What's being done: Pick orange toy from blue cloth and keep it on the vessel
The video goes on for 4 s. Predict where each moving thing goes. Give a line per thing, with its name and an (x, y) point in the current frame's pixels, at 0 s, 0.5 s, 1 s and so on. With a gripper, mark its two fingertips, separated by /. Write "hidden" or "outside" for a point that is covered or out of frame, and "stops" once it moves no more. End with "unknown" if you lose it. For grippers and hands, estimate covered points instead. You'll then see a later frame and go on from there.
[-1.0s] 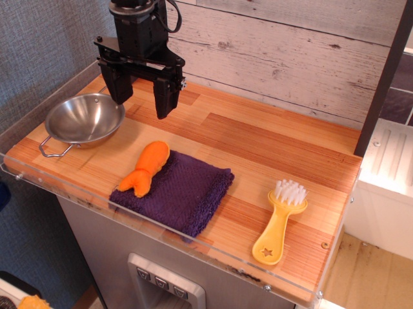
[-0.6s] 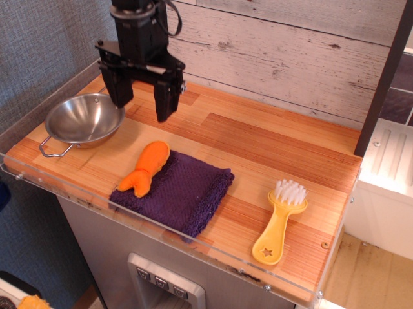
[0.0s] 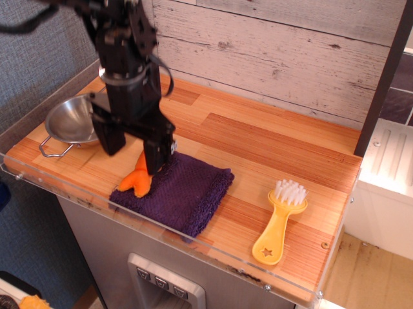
orange toy fish: (146, 169) (146, 169) (146, 169) (135, 157) (83, 99) (66, 104) (72, 111) (88, 125) (88, 125)
black robot gripper: (114, 153)/(156, 173) (125, 157)/(162, 176) (130, 162)/(160, 178) (125, 155)/(148, 167) (76, 99)/(99, 106) (56, 105)/(78, 111) (60, 108)/(85, 115) (75, 97)/(115, 108) (108, 105)/(153, 120)

